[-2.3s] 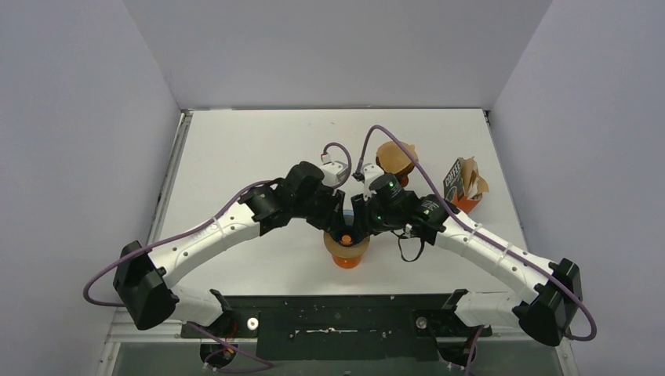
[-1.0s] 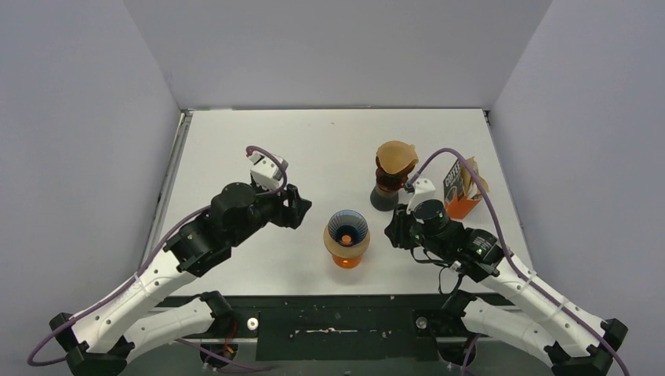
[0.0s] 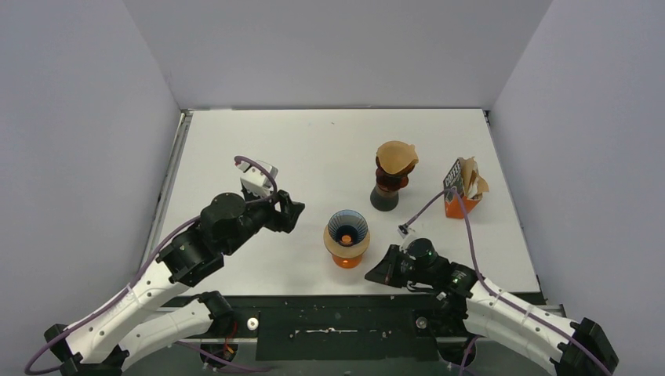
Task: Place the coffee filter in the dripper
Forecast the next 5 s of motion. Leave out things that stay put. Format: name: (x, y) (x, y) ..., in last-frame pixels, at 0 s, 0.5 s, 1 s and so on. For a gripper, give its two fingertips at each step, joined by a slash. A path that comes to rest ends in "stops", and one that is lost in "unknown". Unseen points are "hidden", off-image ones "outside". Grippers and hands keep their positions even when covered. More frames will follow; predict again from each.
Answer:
blue dripper on orange carafe: (346, 239) (346, 239) (345, 236) (341, 228) (336, 220) (334, 212) (334, 200) stops
robot's left gripper: (283, 194)/(303, 203) (281, 195)/(302, 204) (280, 195)/(301, 205) (280, 196)/(300, 206) (278, 196)/(299, 205) (278, 196)/(299, 205) (278, 196)/(299, 205) (278, 196)/(298, 205) (275, 195)/(296, 203) (272, 193)/(294, 200) (264, 188)/(289, 194)
robot's right gripper: (366, 276)/(367, 277) (351, 273)/(352, 273) (341, 265)/(341, 265) (331, 251)/(331, 252) (322, 244)/(322, 244) (318, 230)/(319, 230) (317, 220)/(318, 220) (323, 219)/(323, 219) (334, 230)/(335, 230) (347, 229)/(348, 229) (370, 216)/(371, 216)

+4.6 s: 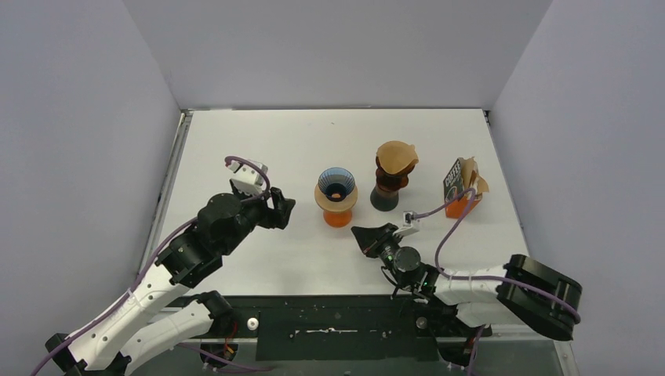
brown paper coffee filter: (470, 179) (470, 179) (470, 179) hidden hidden hidden (470, 179) (470, 179) (470, 179) (469, 174) (470, 153)
robot's left gripper: (271, 192)/(293, 199) (265, 186)/(290, 191) (255, 167)/(281, 167) (248, 148)/(274, 145) (253, 151)/(279, 149) (261, 157)/(287, 158) stops
robot's right gripper: (353, 227)/(354, 227) (377, 205)/(379, 205) (381, 166)/(413, 161) (423, 121)/(464, 125) (455, 130)/(494, 140) (460, 150)/(490, 159) (465, 158)/(482, 164) (468, 165)/(476, 167) (470, 165)/(472, 166) (473, 158)/(475, 159) (479, 139)/(481, 140)

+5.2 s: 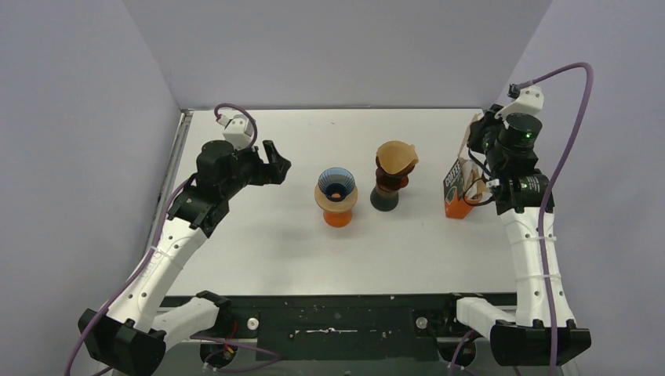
brown paper coffee filter: (471, 141) (419, 120) (365, 131) (311, 159) (285, 162) (281, 162) (283, 166) (294, 175) (305, 190) (316, 207) (319, 212)
robot's left gripper: (264, 160)/(289, 162) (272, 161)/(295, 164) (294, 166)/(308, 171) (303, 162)/(305, 173) (297, 160)/(290, 179) (294, 168)/(290, 176) (295, 174)/(294, 175) (303, 183)/(302, 185) (312, 200)/(312, 202) (322, 218)/(322, 220) (324, 223)/(323, 225)
robot's right gripper: (473, 125)/(475, 126) (428, 115)/(430, 115) (390, 126)/(391, 125) (341, 156)/(341, 154) (316, 161)/(316, 159) (318, 159)/(318, 157) (323, 164)/(323, 160) (338, 179)/(343, 161) (345, 196)/(351, 174) (346, 224)/(349, 203) (345, 230)/(349, 215)

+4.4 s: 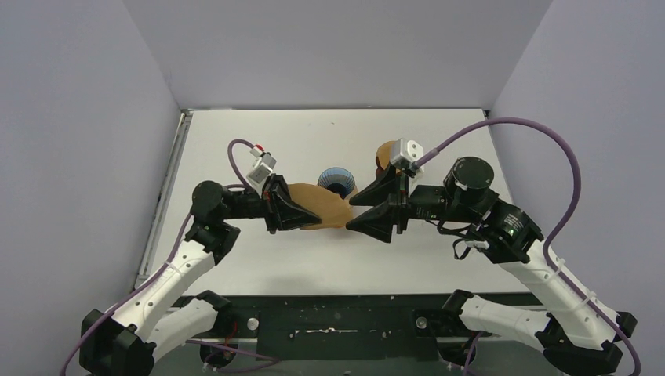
brown paper coffee filter: (316, 207) (319, 212) (321, 216) (321, 218) (320, 219) (320, 219) (320, 219) (320, 218) (321, 218) (323, 219) (328, 219)
robot's left gripper: (322, 217)/(321, 218) (323, 222)/(323, 224) (325, 227)/(324, 229) (325, 229)/(325, 231) (325, 230)/(325, 232) (325, 230)/(325, 232) (325, 231)/(325, 232) (325, 231)/(325, 233) (325, 232)/(325, 234) (325, 232)/(324, 235) (325, 214)/(325, 229)
robot's right gripper: (346, 223)/(349, 202) (345, 229)/(349, 213) (346, 229)/(350, 215) (345, 232)/(350, 219) (346, 233)/(349, 223) (343, 234)/(346, 224) (333, 238)/(336, 228) (327, 233)/(330, 225) (322, 231)/(324, 226) (323, 230)/(323, 228) (331, 229)/(332, 227)

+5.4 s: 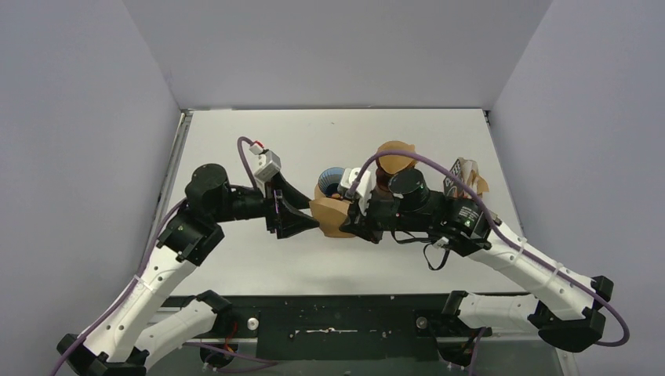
brown paper coffee filter: (335, 217) (333, 226) (335, 231) (335, 235) (335, 235) (334, 234) (331, 235) (328, 236) (327, 233) stops
robot's left gripper: (315, 204)/(319, 221) (306, 202)/(314, 219) (316, 212)/(323, 229) (324, 219)/(331, 233) (334, 232)/(334, 234) (333, 227)/(334, 228) (334, 228)/(335, 230) (335, 228)/(336, 230) (335, 224)/(336, 226) stops
robot's right gripper: (340, 227)/(340, 225) (340, 236)/(340, 234) (342, 238)/(341, 236) (338, 238)/(337, 236) (339, 238)/(338, 236) (342, 246)/(341, 244) (343, 248)/(339, 241) (340, 247)/(335, 236) (337, 240)/(332, 229) (335, 231)/(333, 228) (336, 233)/(335, 231)

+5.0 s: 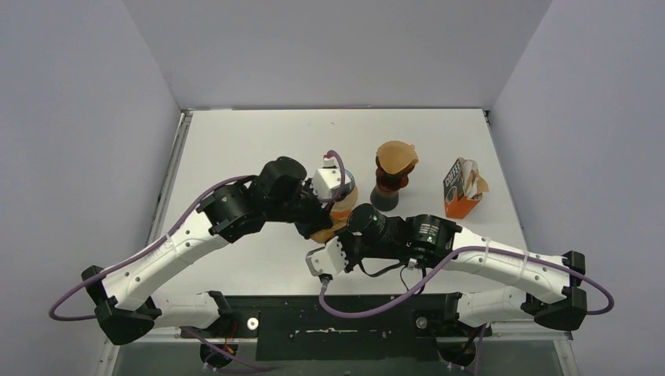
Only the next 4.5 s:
robot's left gripper: (332, 223)/(333, 225) (330, 220)/(331, 222) (330, 221)/(331, 223) (323, 210)/(327, 217) (292, 179)/(304, 189) (279, 180)/(292, 188) (250, 181)/(265, 185) stops
robot's right gripper: (335, 234)/(334, 232) (337, 242)/(336, 240) (338, 244)/(337, 242) (339, 241)/(338, 239) (339, 230)/(339, 228) (336, 198)/(336, 196) (341, 183)/(341, 181) (338, 181)/(339, 179) (336, 187)/(339, 180) (332, 183)/(337, 174)

